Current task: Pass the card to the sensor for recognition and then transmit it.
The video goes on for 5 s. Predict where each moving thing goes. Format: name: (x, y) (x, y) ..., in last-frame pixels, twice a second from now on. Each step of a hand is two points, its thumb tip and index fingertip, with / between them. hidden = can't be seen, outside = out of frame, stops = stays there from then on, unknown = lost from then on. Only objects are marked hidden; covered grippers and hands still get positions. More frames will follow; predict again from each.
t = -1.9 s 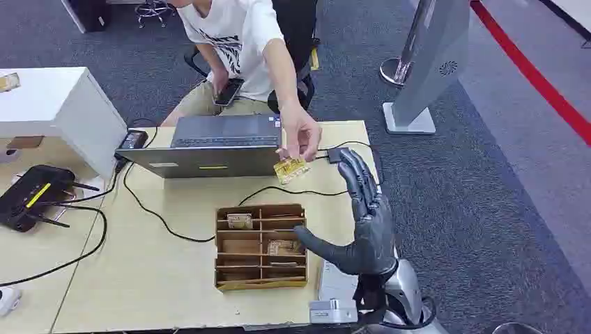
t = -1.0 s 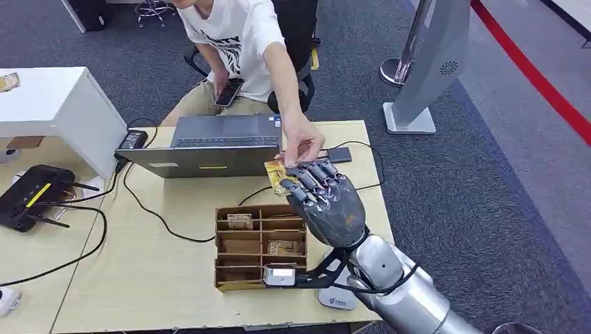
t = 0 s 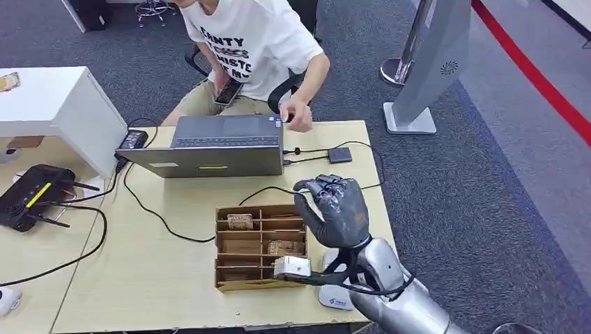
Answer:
gold card: (298, 192) (315, 197) (345, 219) (372, 246) (356, 265) (344, 281) (344, 281) (345, 282) (346, 282) (349, 278) (352, 273)
black smartphone: (228, 91) (228, 84) (231, 74) (237, 77) stops
gray robot hand: (297, 197)/(295, 187) (324, 197)/(323, 187) (362, 215)/(363, 206) (386, 242)/(388, 234) (369, 258)/(372, 248) (356, 270)/(358, 260) (357, 271)/(358, 261) (357, 271)/(358, 262) (357, 272)/(357, 262) (359, 270)/(358, 260) (360, 268)/(358, 257)
human hand on the right: (284, 120)/(290, 126) (250, 95)/(248, 101) (244, 101)/(243, 109) (246, 105)/(244, 113) stops
human hand on the left: (221, 89)/(217, 95) (220, 80)/(216, 85) (224, 68)/(220, 74) (228, 73)/(224, 78) stops

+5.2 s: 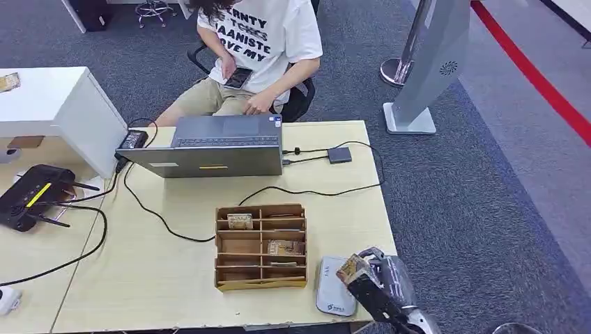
gold card: (354, 271) (360, 265) (360, 256) (354, 222) (335, 166) (313, 119) (284, 113) (256, 107) (227, 101) (227, 106) (227, 111)
black smartphone: (237, 77) (237, 77) (237, 77) (237, 78) (214, 88) (197, 90) (195, 90) (194, 90) stops
gray robot hand: (361, 268)/(358, 256) (360, 263)/(360, 252) (359, 257)/(358, 247) (351, 230)/(349, 221) (332, 173)/(332, 163) (314, 125)/(312, 114) (307, 145)/(310, 119) (299, 165)/(307, 124) (292, 185)/(305, 128) (293, 218)/(301, 177) (295, 252)/(297, 225)
human hand on the right: (246, 106)/(244, 113) (246, 106)/(244, 113) (246, 106)/(244, 113) (246, 106)/(244, 113) (253, 109)/(252, 115) (271, 90)/(272, 99) (254, 91)/(253, 98) (238, 91)/(235, 98) (222, 91)/(217, 97) (224, 95)/(221, 102) (226, 100)/(224, 107)
human hand on the left: (228, 74)/(224, 78) (228, 74)/(224, 78) (228, 74)/(224, 78) (228, 74)/(224, 79) (207, 81)/(199, 88) (191, 82)/(182, 87) (189, 82)/(180, 87) (187, 82)/(178, 87) stops

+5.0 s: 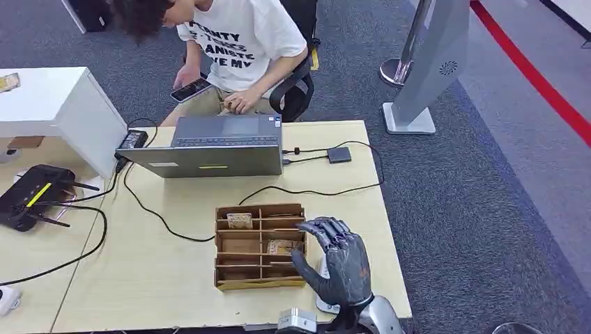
gray robot hand: (295, 252)/(297, 225) (286, 249)/(286, 229) (277, 245)/(276, 233) (277, 243)/(275, 230) (279, 242)/(277, 226) (281, 240)/(280, 222) (289, 235)/(286, 226) (291, 232)/(287, 228) (293, 231)/(292, 225) (295, 228)/(293, 223) (294, 227)/(296, 211)

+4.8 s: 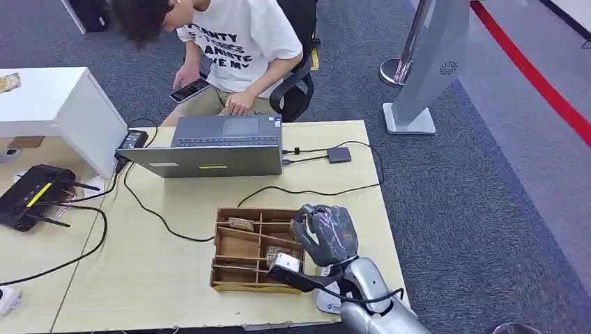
gray robot hand: (295, 224)/(294, 221) (291, 231)/(300, 197) (279, 247)/(283, 202) (267, 264)/(265, 208) (252, 284)/(241, 226) (250, 287)/(234, 235) (247, 290)/(227, 245) (244, 293)/(222, 253) (245, 293)/(223, 256) (244, 288)/(225, 255) (245, 283)/(228, 255)
human hand on the right: (228, 102)/(228, 113) (231, 102)/(233, 112) (261, 111)/(268, 121) (291, 121)/(303, 131) (246, 73)/(254, 86) (222, 51)/(225, 60) (197, 29)/(195, 34) (187, 25)/(184, 22) (187, 22)/(181, 24) (190, 25)/(187, 25) (210, 61)/(211, 66)

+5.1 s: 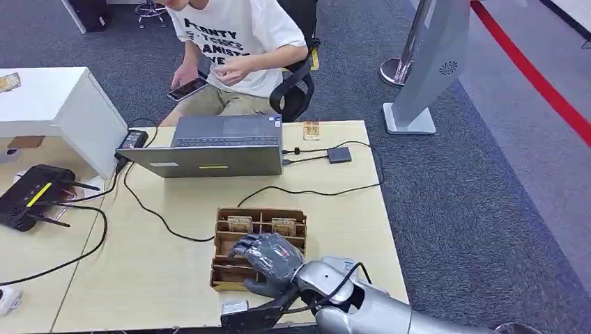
gold card: (235, 268) (235, 268) (235, 268) (235, 268) (248, 269) (250, 264) (254, 238) (267, 206) (281, 173) (286, 150) (282, 140)
brown compartment organizer: (259, 250) (259, 250) (259, 250) (259, 250) (268, 257) stops
gray robot hand: (246, 282)/(228, 256) (243, 283)/(229, 256) (243, 283)/(229, 258) (243, 283)/(230, 261) (243, 275)/(238, 266) (244, 269)/(240, 260) (251, 242)/(248, 233) (263, 210)/(262, 201) (275, 179)/(275, 169) (280, 154)/(281, 143) (274, 148)/(279, 131)
human hand on the right: (215, 69)/(217, 77) (234, 101)/(234, 109) (234, 108)/(237, 116) (228, 109)/(232, 116) (223, 113)/(231, 117) (222, 113)/(231, 117) (224, 113)/(234, 118) (238, 114)/(250, 122) (252, 115)/(266, 125) (263, 120)/(277, 129) (270, 129)/(281, 132)

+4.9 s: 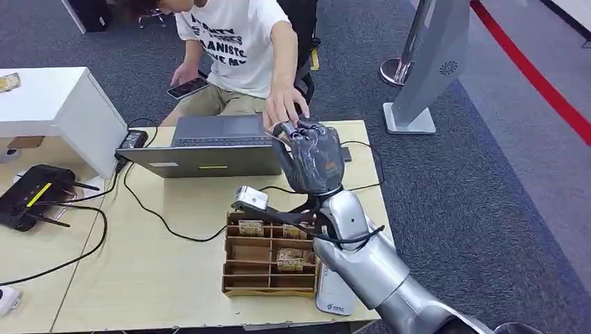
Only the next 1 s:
gold card: (281, 141) (288, 138) (295, 134)
gray robot hand: (275, 142)/(276, 130) (270, 172)/(289, 135) (265, 201)/(302, 140)
human hand on the right: (268, 129)/(279, 132) (280, 127)/(289, 130) (292, 125)/(300, 129)

